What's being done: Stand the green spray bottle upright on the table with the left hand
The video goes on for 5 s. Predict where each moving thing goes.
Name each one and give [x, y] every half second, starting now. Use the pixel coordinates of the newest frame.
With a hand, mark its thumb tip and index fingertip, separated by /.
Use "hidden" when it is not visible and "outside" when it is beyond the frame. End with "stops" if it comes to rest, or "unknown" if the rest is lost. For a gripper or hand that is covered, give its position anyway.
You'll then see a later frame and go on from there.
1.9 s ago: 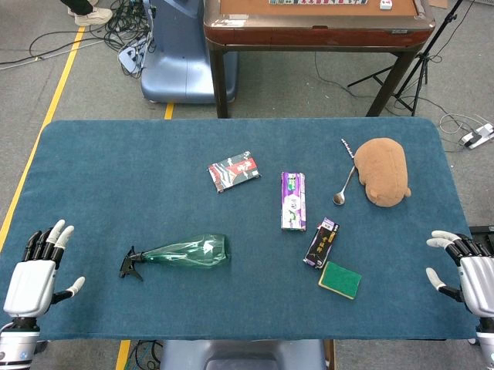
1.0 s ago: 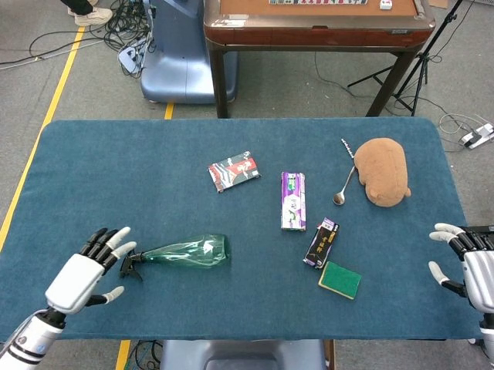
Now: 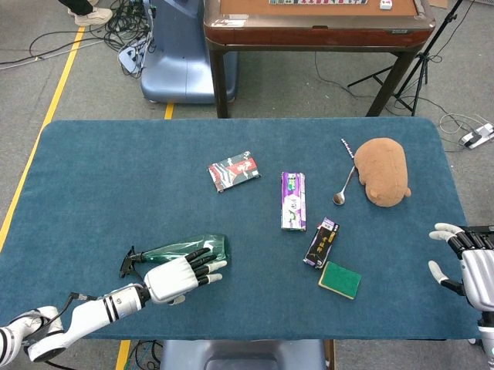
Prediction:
green spray bottle: [183, 253] [183, 252] [177, 239] [167, 222] [158, 212] [155, 210] [155, 210] [155, 210] [153, 211] [144, 217] [140, 220]
left robot hand: [184, 299]/[221, 277] [202, 276]/[232, 264] [203, 245]/[226, 235] [192, 215]/[208, 202] [171, 195]/[181, 178] [163, 199]/[177, 181] [163, 213]/[182, 197] [174, 208]/[188, 190] [175, 198]/[181, 181] [153, 197]/[154, 183] [146, 206]/[155, 191]
right robot hand: [431, 262]/[430, 235] [432, 264]/[432, 237] [435, 264]/[435, 237] [437, 265]/[437, 238] [436, 265]/[437, 238] [434, 266]/[434, 238] [434, 267]/[434, 239] [436, 267]/[436, 240] [439, 268]/[440, 240] [438, 267]/[438, 240] [435, 267]/[436, 239]

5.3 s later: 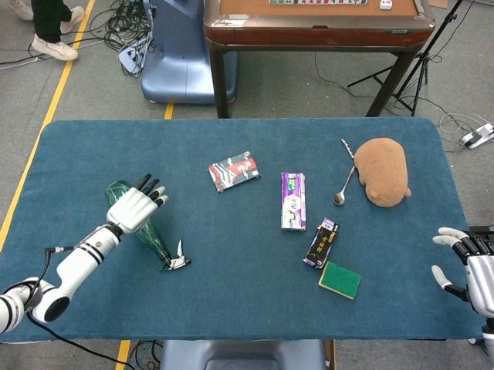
green spray bottle: [140, 220] [140, 220] [140, 220] [140, 220] [141, 221] [149, 221] [168, 220] [180, 209] [171, 206] [164, 207] [165, 210]
left robot hand: [150, 215]/[168, 198] [148, 236]/[166, 223] [148, 241]/[165, 229] [151, 244]/[169, 232] [150, 243]/[166, 229] [154, 242]/[169, 222] [174, 236]/[181, 210] [182, 219]/[184, 194] [173, 216]/[173, 190] [163, 218]/[160, 182] [159, 222]/[147, 173]

